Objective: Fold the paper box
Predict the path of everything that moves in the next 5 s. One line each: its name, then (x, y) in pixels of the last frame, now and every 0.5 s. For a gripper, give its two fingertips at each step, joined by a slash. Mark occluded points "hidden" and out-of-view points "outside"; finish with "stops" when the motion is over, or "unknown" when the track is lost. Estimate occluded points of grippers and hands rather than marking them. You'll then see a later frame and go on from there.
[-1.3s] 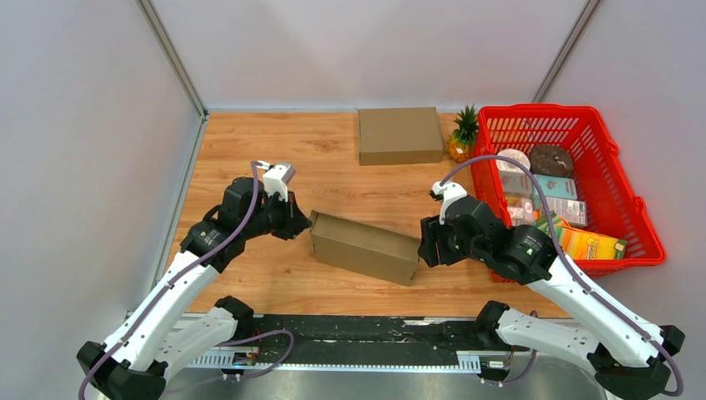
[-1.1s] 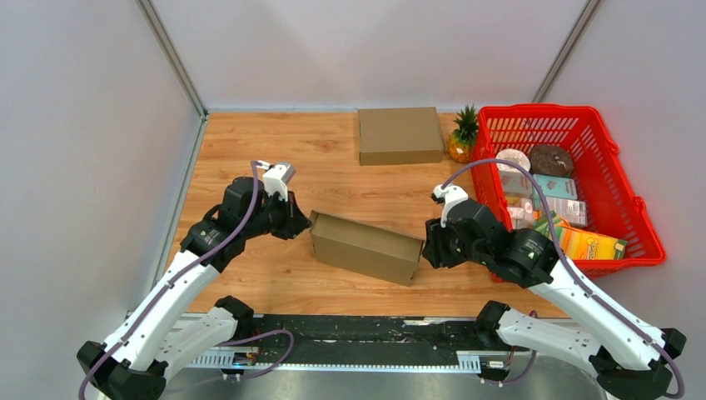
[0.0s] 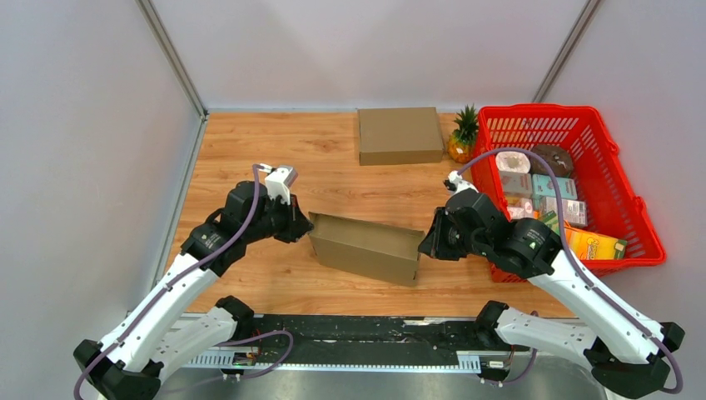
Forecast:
brown cardboard box: (366, 249) (368, 249) (369, 249) (367, 249) (367, 250) (367, 250) (367, 250) (366, 250) (366, 250) (359, 252) (353, 259)
robot's left gripper: (314, 226)/(314, 226) (314, 227)/(314, 227) (315, 228)/(315, 228) (315, 229)/(315, 229) (293, 210)/(311, 216) (308, 214)/(322, 217) (314, 229)/(317, 229) (298, 221)/(313, 222) (313, 234)/(317, 235) (309, 242)/(312, 242) (298, 241)/(303, 239)
robot's right gripper: (420, 248)/(420, 248) (421, 247)/(421, 247) (427, 252)/(428, 252) (421, 252)/(423, 252) (422, 234)/(447, 236) (419, 232)/(432, 236) (418, 242)/(424, 244) (420, 241)/(432, 242) (418, 251)/(421, 251) (413, 258)/(415, 258) (404, 263)/(406, 263)

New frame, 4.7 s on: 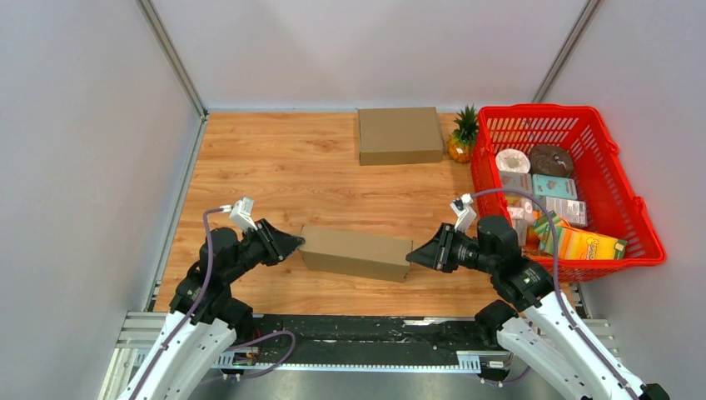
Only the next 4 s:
brown cardboard box: (355, 253) (352, 265) (352, 265) (340, 242) (328, 216) (298, 175) (287, 142) stops
robot's left gripper: (302, 242)/(305, 241) (295, 255)/(306, 250) (284, 250)/(301, 246) (299, 262)/(317, 256) (293, 221)/(307, 213) (255, 176)/(265, 165) (252, 137)/(262, 127) (228, 122)/(244, 109) (269, 94)/(291, 92)
robot's right gripper: (406, 261)/(408, 261) (401, 280)/(406, 281) (394, 284)/(406, 287) (382, 259)/(404, 258) (362, 222)/(381, 221) (318, 166)/(337, 166) (311, 140)/(330, 140) (309, 133)/(336, 129) (414, 109)/(457, 107)

